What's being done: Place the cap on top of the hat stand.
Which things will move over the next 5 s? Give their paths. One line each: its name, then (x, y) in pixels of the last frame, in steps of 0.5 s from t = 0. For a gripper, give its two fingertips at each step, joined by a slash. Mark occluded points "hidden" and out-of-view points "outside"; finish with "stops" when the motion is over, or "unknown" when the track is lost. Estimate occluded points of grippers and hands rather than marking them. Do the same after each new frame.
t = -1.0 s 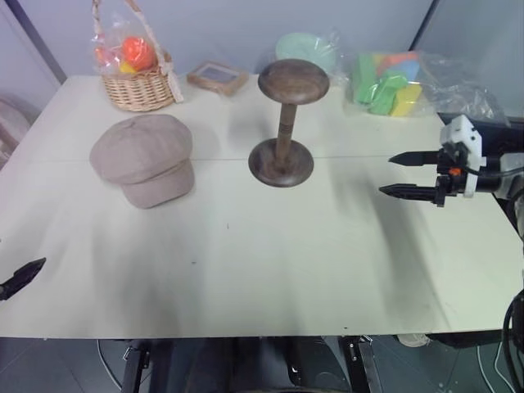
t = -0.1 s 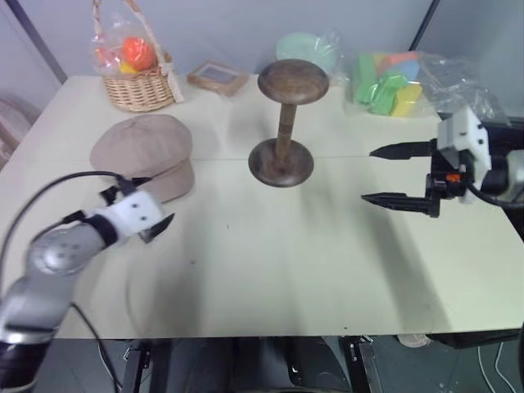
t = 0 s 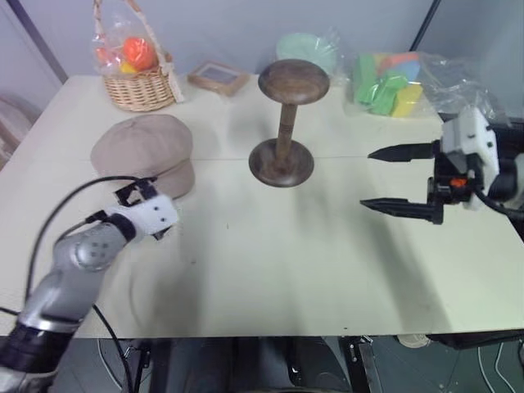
beige cap: (145, 159) (147, 157) (140, 156) (163, 110) (284, 38) (299, 105) (295, 108) (289, 107) (285, 106) (278, 107) (275, 107)
left gripper: (157, 178)/(175, 219) (161, 162)/(172, 191) (155, 172)/(158, 178) (155, 120)/(158, 125) (249, 49)/(251, 53) (261, 120)/(264, 129) (195, 141)/(212, 176) (165, 137)/(175, 177) (162, 132)/(170, 170) (164, 131)/(172, 169) (166, 130)/(174, 167)
right gripper: (367, 156)/(359, 201) (376, 143)/(363, 195) (377, 133)/(362, 186) (398, 120)/(376, 168) (434, 103)/(403, 151) (418, 120)/(389, 168) (365, 161)/(343, 203) (284, 144)/(272, 176) (260, 143)/(258, 155) (264, 142)/(263, 155) (277, 139)/(272, 162)

